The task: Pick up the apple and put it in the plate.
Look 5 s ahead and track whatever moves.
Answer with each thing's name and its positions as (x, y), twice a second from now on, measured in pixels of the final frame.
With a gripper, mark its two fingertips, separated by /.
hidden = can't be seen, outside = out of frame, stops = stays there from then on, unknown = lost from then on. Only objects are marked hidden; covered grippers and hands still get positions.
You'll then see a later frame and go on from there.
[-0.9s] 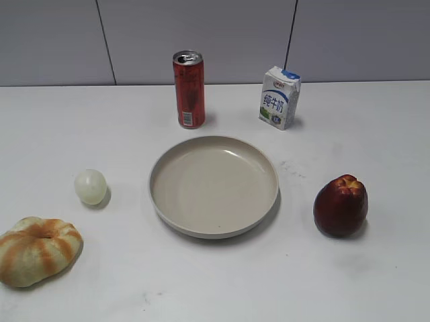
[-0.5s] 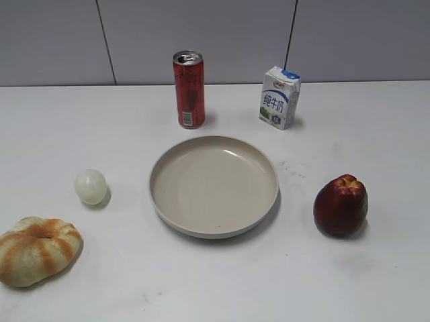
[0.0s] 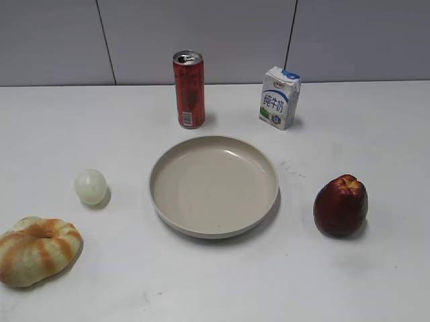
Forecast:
dark red apple: (341, 206) (341, 206) (341, 206) (341, 206) (341, 206) (330, 190) (289, 139) (226, 159) (216, 171) stops
robot's right gripper: outside outside outside (378, 156)/(421, 160) (328, 184)/(368, 184) (325, 192)/(361, 191) (267, 117)/(302, 113) (206, 145)/(237, 143) (205, 157)/(239, 154) (242, 103)/(277, 94) (360, 44)/(400, 44)

